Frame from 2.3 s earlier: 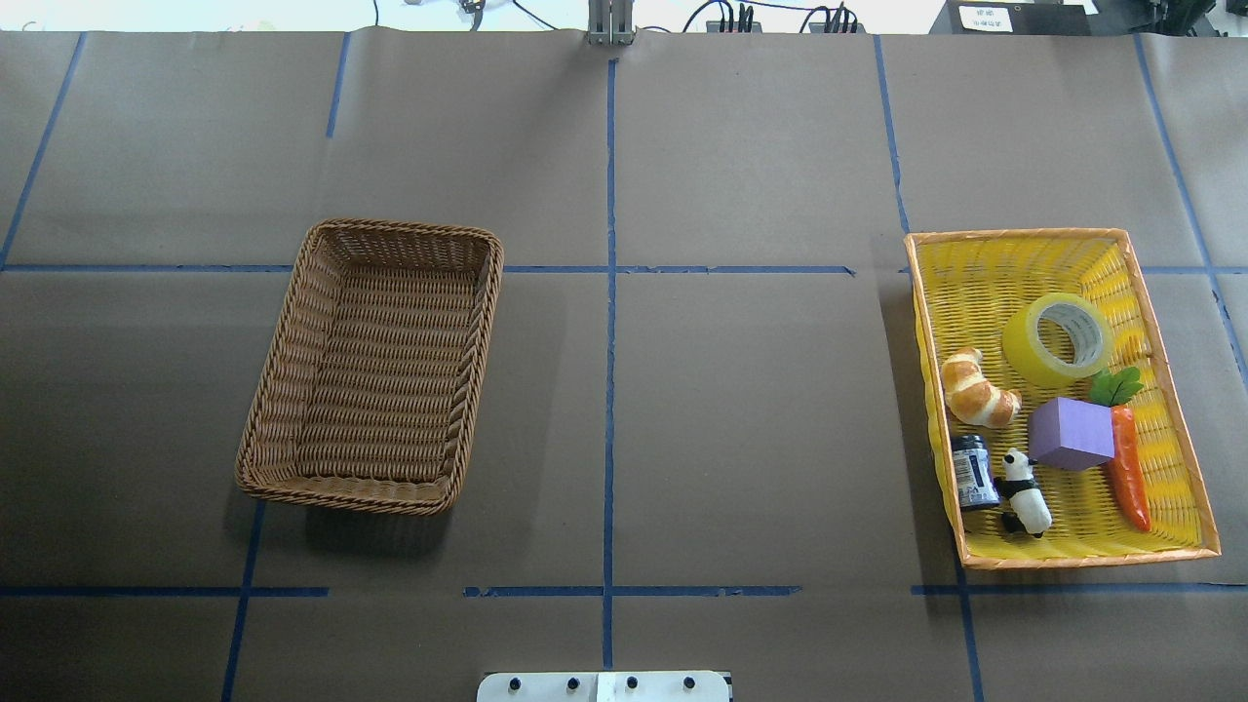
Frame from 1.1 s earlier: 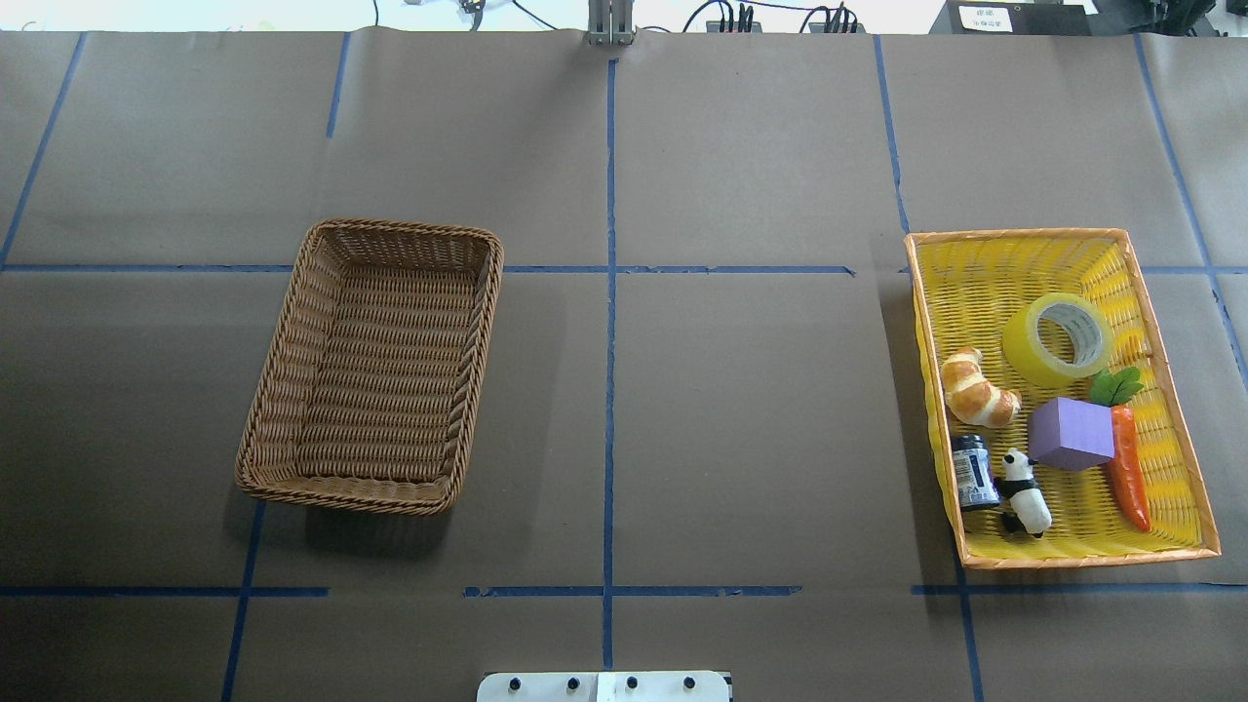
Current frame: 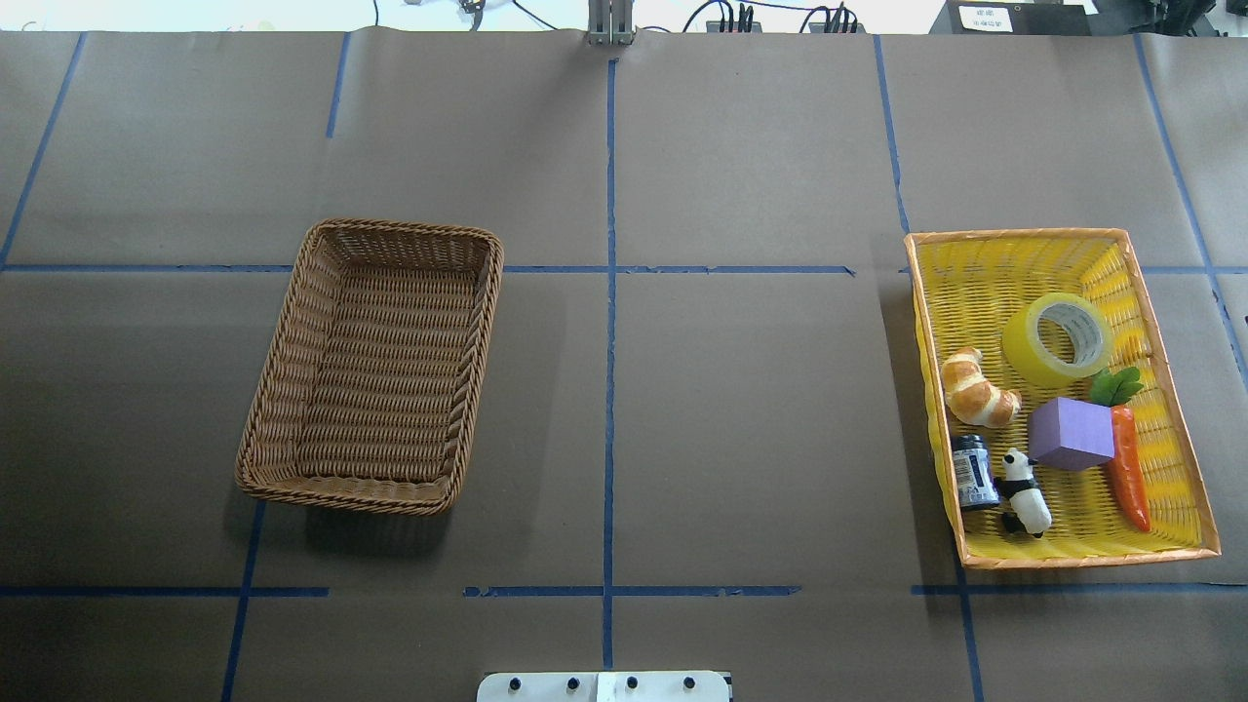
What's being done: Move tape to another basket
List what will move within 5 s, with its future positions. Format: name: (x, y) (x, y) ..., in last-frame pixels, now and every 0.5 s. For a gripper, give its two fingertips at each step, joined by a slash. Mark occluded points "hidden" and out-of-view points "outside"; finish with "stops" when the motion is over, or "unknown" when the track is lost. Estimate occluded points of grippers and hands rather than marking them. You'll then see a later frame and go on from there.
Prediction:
yellow tape roll: (1057, 339) (1057, 339) (1057, 339) (1057, 339) (1057, 339) (1057, 339) (1057, 337) (1064, 322) (1032, 296) (905, 281) (753, 297)
robot's right gripper: outside (1129, 310)/(1192, 294) (1059, 310)/(1115, 291) (1060, 318)/(1109, 290) (1074, 330)/(1114, 298) (1068, 339)/(1101, 310) (1070, 334)/(1085, 322) (1088, 305)/(1097, 298) (1053, 284)/(1062, 281) (908, 287)/(920, 288) (756, 315)/(769, 320)

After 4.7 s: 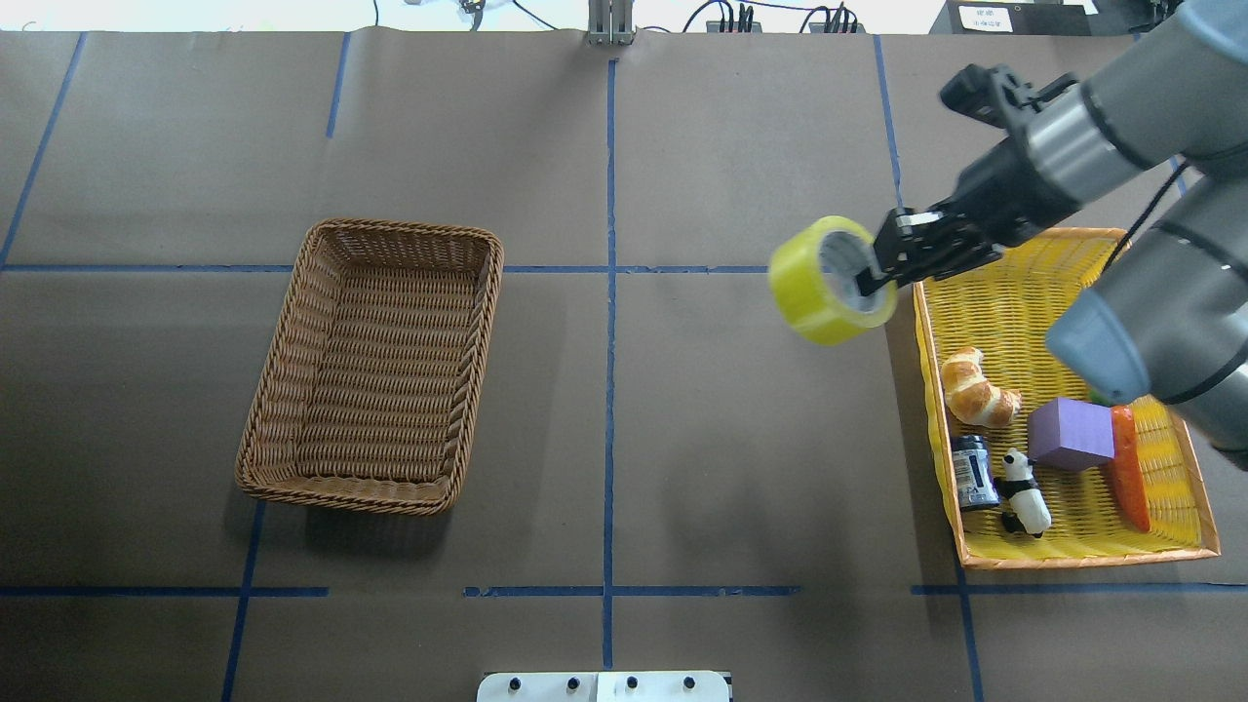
yellow tape roll: (833, 279) (707, 308) (668, 308) (649, 298) (649, 287) (628, 310) (618, 332) (616, 339) (616, 331) (609, 322) (579, 319)
robot's left gripper: outside outside (136, 217)/(176, 197) (386, 235)/(422, 189) (517, 248)/(526, 151) (560, 295)/(563, 194) (575, 307)/(576, 205) (596, 314)/(596, 224) (616, 292)/(617, 260) (614, 279)/(614, 257) (595, 278)/(593, 255)
robot's right gripper: (844, 292)/(857, 295) (729, 326)/(741, 331) (696, 332)/(706, 339) (677, 321)/(686, 330) (669, 318)/(675, 328) (650, 337)/(655, 348) (639, 360)/(645, 370) (636, 369)/(641, 378) (633, 360)/(639, 371) (631, 331)/(648, 374) (684, 336)/(697, 393)

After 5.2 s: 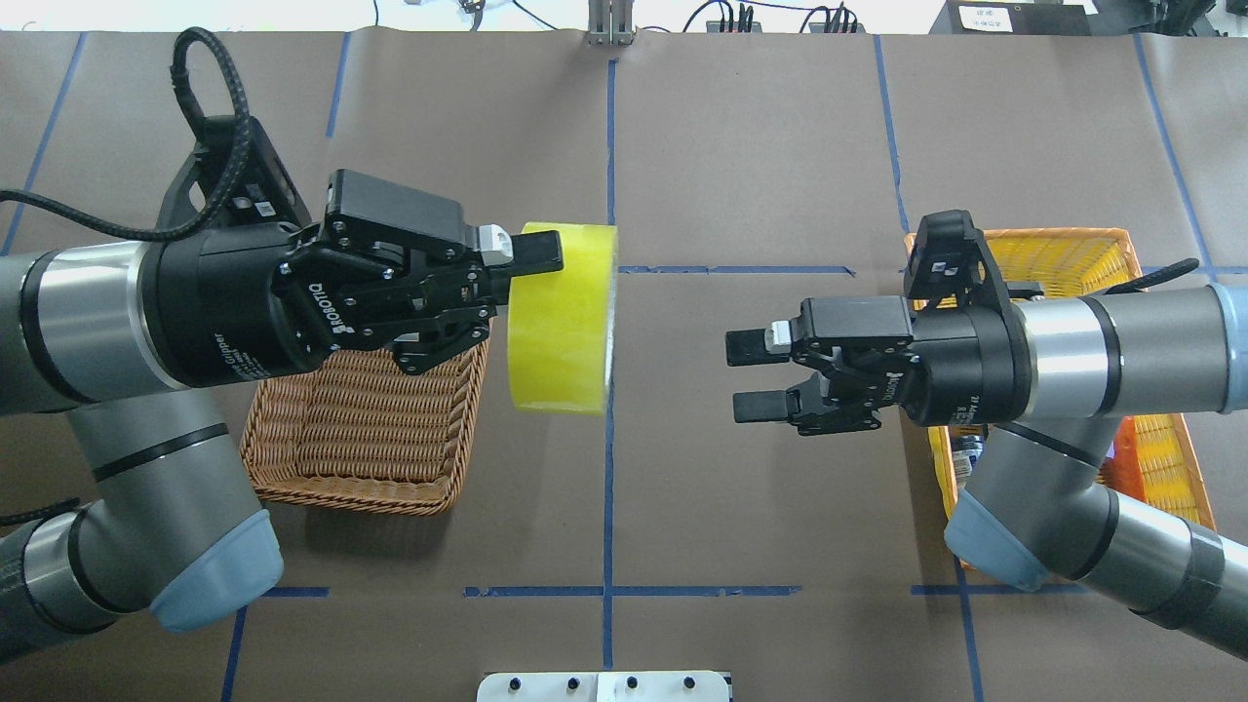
yellow tape roll: (564, 318) (493, 320) (426, 344) (359, 371) (347, 373) (374, 357) (383, 363) stops
robot's left gripper: (567, 274)/(565, 252) (494, 292)/(498, 278) (426, 314)/(440, 306) (361, 367)/(380, 363) (391, 368)/(409, 366) (410, 339)/(427, 337) (418, 352)/(433, 351) (411, 369)/(428, 367) (354, 325)/(430, 316) (192, 232)/(285, 240) outside/(47, 225)
robot's right gripper: (722, 349)/(730, 403) (808, 322)/(817, 372) (871, 308)/(897, 346) (911, 310)/(940, 346) (925, 315)/(955, 352) (927, 317)/(957, 355) (924, 320)/(954, 356) (921, 318)/(951, 355) (923, 314)/(954, 352) (959, 270)/(1004, 302) (1091, 268)/(1155, 271)

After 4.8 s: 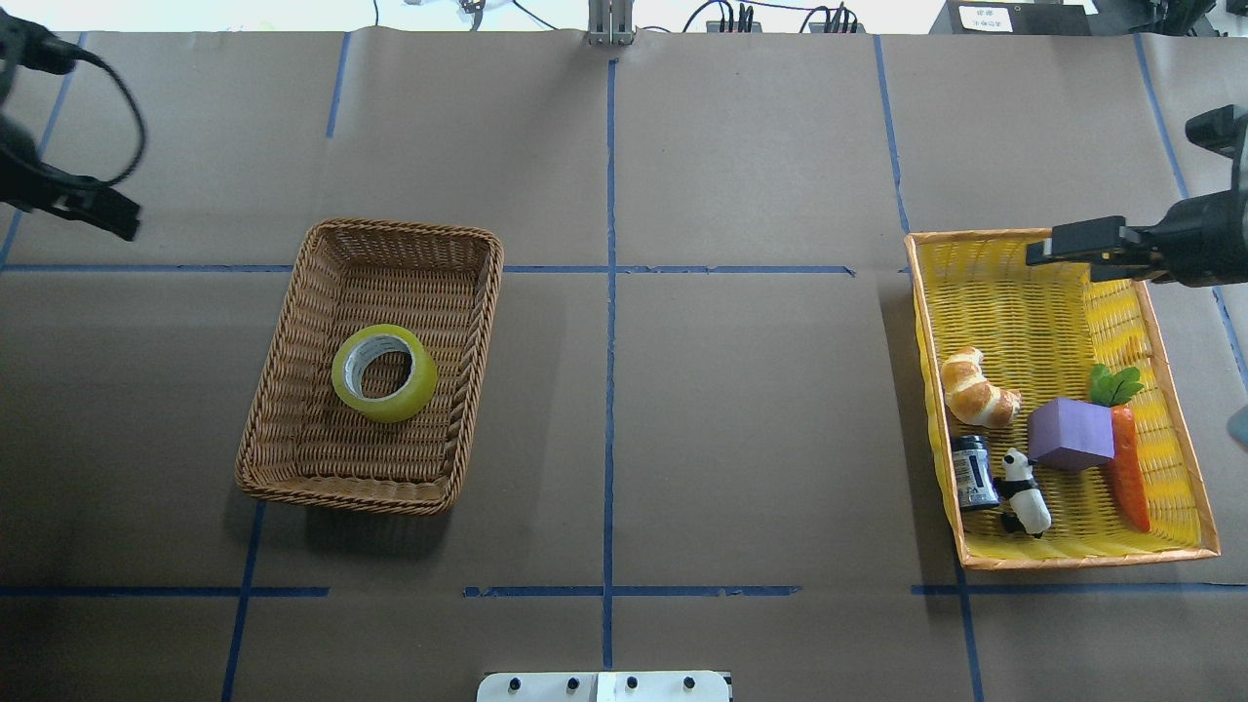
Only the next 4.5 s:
robot's left gripper: (39, 204)/(132, 230) outside outside outside outside outside outside stops
robot's right gripper: (1028, 257)/(1087, 273) (1241, 303)/outside outside outside outside outside stops

